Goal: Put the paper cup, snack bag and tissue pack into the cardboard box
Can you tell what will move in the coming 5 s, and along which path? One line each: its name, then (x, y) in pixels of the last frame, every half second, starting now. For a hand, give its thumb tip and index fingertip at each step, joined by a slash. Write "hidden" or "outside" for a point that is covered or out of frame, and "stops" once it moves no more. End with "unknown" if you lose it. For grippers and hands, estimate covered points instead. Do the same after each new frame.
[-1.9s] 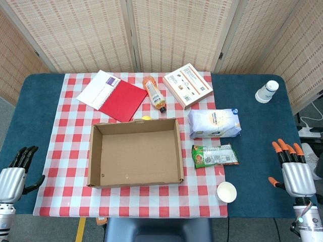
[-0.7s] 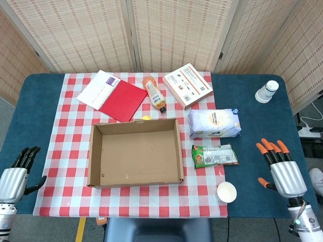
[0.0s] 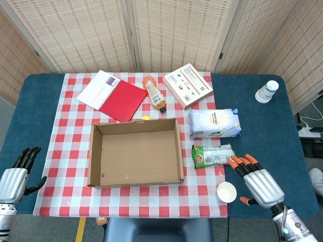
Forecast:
white paper cup: (226, 192) (226, 192) (226, 192) (226, 192) (226, 192) (225, 192) (224, 189) (228, 172) (202, 153) (158, 146) (134, 154)
left robot hand: (45, 177)/(40, 148) (45, 177)/(40, 148) (44, 176)/(38, 148) (43, 176)/(37, 147) (44, 176)/(38, 147) (44, 176)/(38, 147) (43, 176)/(37, 147) (43, 176)/(37, 147) (44, 176)/(38, 147) (43, 176)/(36, 147) (40, 175)/(33, 146)
right robot hand: (241, 198)/(228, 161) (237, 207)/(221, 171) (233, 209)/(217, 173) (229, 206)/(215, 176) (228, 205)/(216, 179) (227, 203)/(218, 181) (226, 200)/(219, 180) (230, 183)/(223, 162) (206, 164)/(197, 143) (164, 157)/(152, 137) (140, 163)/(126, 145)

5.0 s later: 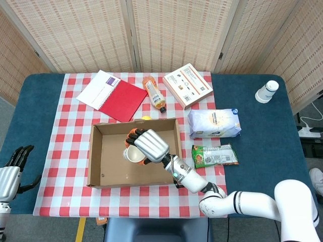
white paper cup: (134, 154) (126, 169) (118, 159) (116, 146) (116, 141) stops
green snack bag: (215, 156) (215, 156) (215, 156) (215, 156) (215, 156) (215, 156) (215, 156) (214, 157) (213, 157) (192, 143) (149, 145)
right robot hand: (140, 163)/(126, 145) (145, 156)/(124, 126) (203, 141)/(186, 110) (223, 155)/(213, 132) (223, 166)/(214, 142) (222, 170)/(213, 147) (218, 168)/(212, 148) (217, 166)/(213, 149) (217, 163)/(214, 148) (199, 152)/(193, 136) (157, 152)/(149, 135)

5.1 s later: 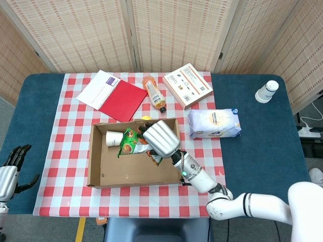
green snack bag: (140, 146) (144, 160) (147, 163) stops
pale blue tissue pack: (214, 123) (214, 123) (214, 123) (214, 123) (214, 123) (214, 123) (214, 124) (214, 118) (194, 107) (143, 136) (138, 152)
right robot hand: (148, 152)/(139, 135) (153, 152)/(134, 125) (181, 141)/(162, 110) (222, 133)/(211, 100) (221, 133)/(211, 103) (218, 135)/(208, 106) (216, 135)/(208, 110) (214, 129)/(209, 105) (197, 121)/(189, 93) (150, 148)/(136, 120) (147, 161)/(131, 134)

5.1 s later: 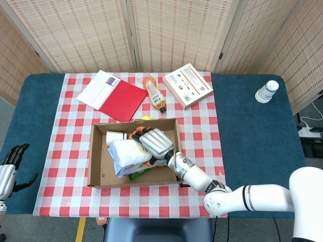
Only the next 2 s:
pale blue tissue pack: (137, 155) (131, 149) stops
right robot hand: (146, 164)/(130, 137) (152, 156)/(132, 121) (232, 138)/(226, 100) (281, 163)/(284, 128) (277, 172)/(281, 138)

